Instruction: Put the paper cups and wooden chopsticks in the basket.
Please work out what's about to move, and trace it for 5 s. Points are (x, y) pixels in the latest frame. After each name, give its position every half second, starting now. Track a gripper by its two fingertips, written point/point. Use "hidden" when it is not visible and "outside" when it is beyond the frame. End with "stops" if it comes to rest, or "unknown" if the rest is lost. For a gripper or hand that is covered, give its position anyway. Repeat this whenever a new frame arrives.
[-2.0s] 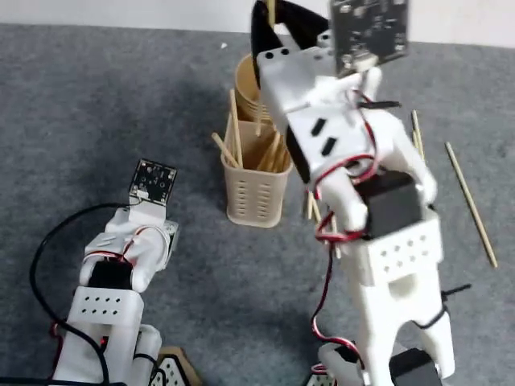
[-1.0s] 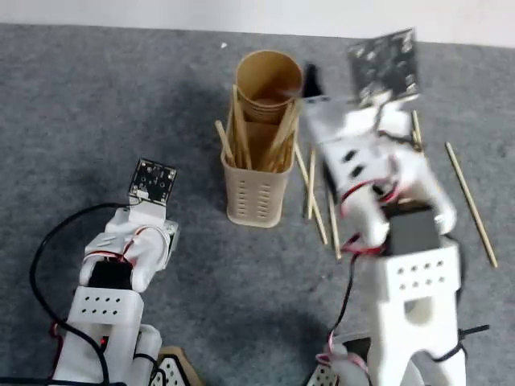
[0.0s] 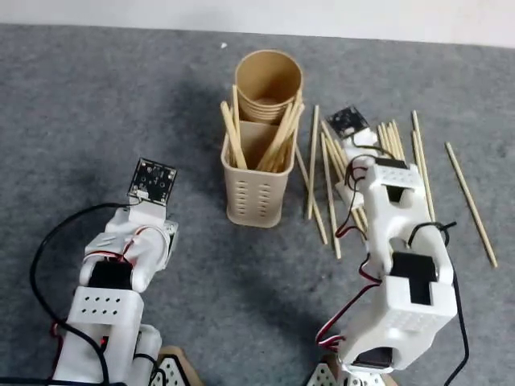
wooden chopstick: (360, 197) (359, 196) (392, 101) (341, 155) (291, 209) (288, 208) stops
wooden chopstick: (394, 187) (394, 187) (394, 187) (394, 187) (394, 187) (394, 187) (394, 187) (394, 187) (392, 180) (383, 145) (362, 179)
wooden chopstick: (400, 186) (400, 186) (400, 186) (400, 186) (400, 186) (400, 186) (400, 186) (400, 186) (397, 180) (387, 126) (358, 149)
wooden chopstick: (405, 183) (405, 183) (405, 183) (405, 183) (405, 183) (405, 183) (405, 183) (405, 183) (394, 177) (391, 83) (341, 90)
wooden chopstick: (346, 179) (351, 181) (389, 79) (333, 74) (277, 68) (258, 117) (239, 165) stops
right gripper: (346, 191)/(369, 182) (352, 185)/(362, 181) (386, 90)/(396, 88) (329, 74)/(339, 72) (271, 58)/(282, 56) (345, 95)/(365, 94) (418, 133)/(447, 133) (390, 168)/(417, 161) (386, 170)/(399, 166) (385, 95)/(395, 94) (347, 78)/(371, 73)

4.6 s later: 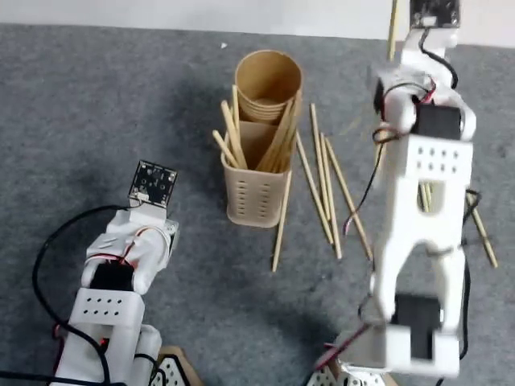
wooden chopstick: (408, 178) (408, 178) (408, 178) (408, 178) (408, 178) (407, 176) (405, 172) (423, 106) (375, 66) (266, 117) (245, 242)
wooden chopstick: (423, 193) (423, 193) (423, 193) (423, 193) (423, 193) (422, 191) (419, 187) (420, 129) (371, 179) (278, 319) (274, 316)
wooden chopstick: (424, 169) (424, 169) (424, 169) (424, 169) (424, 169) (422, 169) (416, 171) (424, 98) (365, 51) (271, 91) (270, 181)
wooden chopstick: (381, 137) (357, 189) (332, 242) (322, 263) stops
wooden chopstick: (385, 113) (351, 157) (318, 202) (304, 220) stops
wooden chopstick: (391, 60) (328, 97) (265, 134) (240, 149) stops
right gripper: (385, 76)/(395, 76) (337, 79)/(365, 72) (289, 81)/(335, 68) (348, 93)/(399, 84) (419, 150)/(456, 144) (409, 176)/(435, 169) (409, 177)/(423, 173) (418, 106)/(428, 105) (359, 37)/(371, 35) (266, 89)/(286, 85) (290, 110)/(345, 96)

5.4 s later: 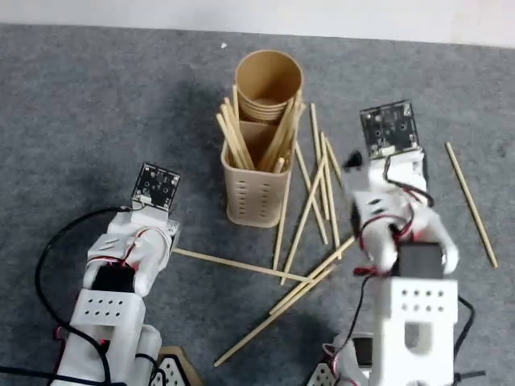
beige plastic basket: (259, 158) (259, 158) (259, 158) (259, 158) (259, 158) (259, 158) (259, 158) (259, 158) (259, 158) (259, 158) (277, 156)
stack of brown paper cups: (268, 92) (268, 92) (268, 92) (268, 92) (268, 92) (268, 92) (268, 92) (268, 92) (268, 92) (268, 92) (295, 97)
wooden chopstick: (472, 204) (472, 204) (472, 193) (474, 139) (378, 78) (295, 107) (237, 178) (182, 261) (170, 277) (172, 273) (182, 260)
wooden chopstick: (270, 183) (270, 183) (270, 183) (270, 183) (270, 183) (270, 183) (270, 183) (271, 183) (271, 183) (271, 183) (295, 184)
wooden chopstick: (240, 149) (240, 149) (240, 149) (240, 149) (240, 149) (240, 149) (240, 149) (240, 149) (240, 149) (240, 149) (271, 153)
wooden chopstick: (239, 160) (239, 160) (239, 160) (239, 160) (239, 160) (239, 160) (239, 160) (239, 160) (239, 160) (239, 160) (271, 159)
wooden chopstick: (239, 153) (239, 153) (239, 153) (239, 153) (239, 153) (239, 153) (239, 153) (239, 153) (239, 153) (239, 153) (271, 155)
bunch of wooden chopsticks: (274, 150) (274, 150) (274, 150) (274, 150) (274, 150) (274, 150) (274, 150) (274, 150) (274, 150) (274, 150) (296, 153)
left gripper: (146, 239)/(155, 240) (146, 239)/(155, 240) (146, 239)/(155, 240) (146, 239)/(155, 240) (146, 239)/(155, 240) (146, 239)/(155, 240) (142, 236)/(154, 240) (136, 231)/(151, 240) (140, 226)/(152, 248) (150, 224)/(160, 254) (170, 226)/(181, 253)
right gripper: (355, 154)/(410, 150) (410, 180)/(449, 175) (457, 191)/(480, 185) (467, 140)/(480, 138) (371, 49)/(382, 48) (291, 83)/(321, 73) (304, 158)/(338, 149) (363, 235)/(392, 236) (371, 253)/(390, 254) (369, 254)/(381, 255) (368, 252)/(381, 253)

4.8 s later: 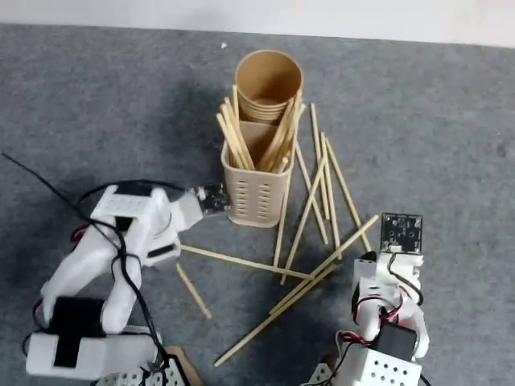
beige plastic basket: (259, 158) (303, 153) (340, 159) (352, 164) (341, 159) (322, 151) (302, 136) (280, 120) (261, 106) (245, 105) (241, 105)
stack of brown paper cups: (268, 92) (336, 105) (389, 138) (407, 156) (404, 154) (397, 150) (390, 150) (383, 151) (377, 148) (377, 137) (377, 138)
wooden chopstick: (175, 265) (192, 253) (199, 244) (197, 241) stops
wooden chopstick: (243, 262) (246, 255) (255, 236) (260, 225) (260, 223) (258, 220) (256, 220) (254, 221) (253, 224) (253, 228) (253, 228)
wooden chopstick: (271, 183) (330, 186) (402, 204) (435, 216) (432, 214) (427, 211) (427, 217) (428, 225) (429, 232) stops
wooden chopstick: (284, 207) (286, 208) (287, 208) (287, 208) (285, 206) (282, 203) (278, 203) (275, 203) stops
wooden chopstick: (323, 265) (323, 265) (311, 271) (303, 276) stops
wooden chopstick: (304, 220) (304, 220) (303, 218) (302, 217) (294, 213) (281, 206) stops
wooden chopstick: (240, 149) (319, 160) (374, 197) (389, 218) (380, 216) (365, 212) (360, 218) (358, 226) (356, 232) stops
wooden chopstick: (239, 160) (318, 158) (396, 184) (426, 202) (424, 201) (419, 200) stops
wooden chopstick: (239, 153) (318, 159) (382, 197) (404, 221) (395, 218) (380, 213) (371, 209) (364, 204) (359, 200) stops
bunch of wooden chopsticks: (274, 150) (328, 158) (367, 183) (378, 197) (373, 193) (364, 186) (331, 161) (292, 130) (261, 104) (241, 97) (234, 96)
left gripper: (160, 225)/(171, 256) (185, 228)/(194, 249) (192, 221)/(203, 243) (213, 167)/(235, 195) (231, 128)/(258, 157) (234, 115)/(262, 144) (223, 116)/(247, 143) (208, 119)/(229, 145) (195, 122)/(213, 146) (149, 106)/(175, 116) (130, 145)/(156, 150)
right gripper: (369, 254)/(381, 255) (367, 250)/(380, 250) (342, 239)/(355, 238) (366, 246)/(378, 246) (392, 253)/(403, 255) (390, 251)/(401, 253) (388, 250)/(400, 252) (387, 249)/(399, 251) (386, 249)/(398, 251) (389, 246)/(400, 248) (431, 197)/(454, 200)

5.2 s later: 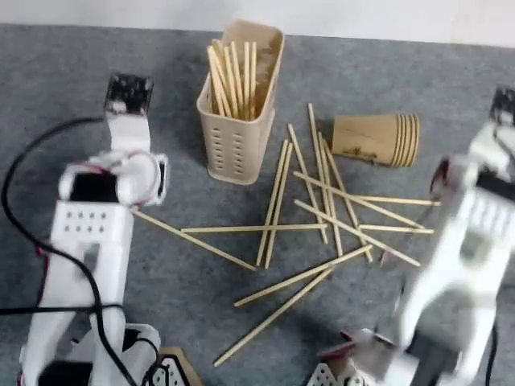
stack of brown paper cups: (377, 139) (377, 139) (377, 138) (375, 141) (374, 145) (341, 142) (340, 132) (336, 54) (302, 29) (267, 41) (250, 48)
wooden chopstick: (357, 232) (357, 232) (357, 232) (357, 232) (357, 232) (369, 234) (380, 235) stops
left gripper: (129, 167)/(153, 172) (137, 187)/(156, 191) stops
right gripper: (452, 173)/(481, 177) (405, 121)/(439, 125) (396, 129)/(428, 135) (397, 134)/(423, 140) (398, 140)/(418, 146) (314, 129)/(332, 125) (312, 138)/(330, 133) (308, 46)/(325, 41) (274, 22)/(292, 16) (249, 40)/(272, 32) (262, 68)/(294, 58)

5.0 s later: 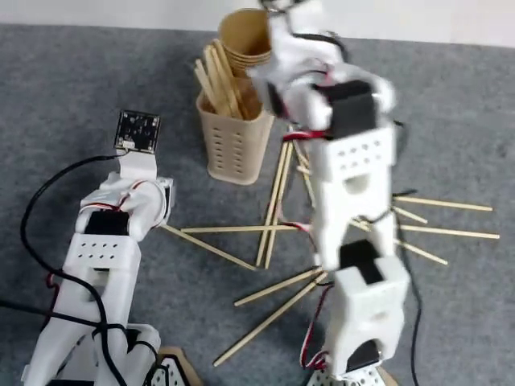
wooden chopstick: (429, 230) (429, 230) (420, 230) (396, 230) (373, 231) (358, 205) (378, 76) (330, 73) (281, 70) (262, 81) (262, 90)
wooden chopstick: (341, 203) (341, 203) (341, 203) (337, 203) (333, 203) stops
wooden chopstick: (303, 276) (303, 276) (303, 276) (297, 278) (291, 280) (286, 281) stops
wooden chopstick: (380, 235) (380, 235) (377, 237) (370, 236) (363, 234) (362, 209) (380, 88) (332, 82) (283, 75) (265, 85) (266, 93)
right gripper: (262, 68)/(294, 58) (388, 173)/(412, 165) (366, 228)/(386, 211) (360, 229)/(376, 215) (353, 230)/(365, 220) (352, 203)/(361, 196) (373, 63)/(384, 61) (322, 42)/(342, 39) (271, 22)/(301, 17) (294, 59)/(337, 51) (317, 156)/(351, 143)

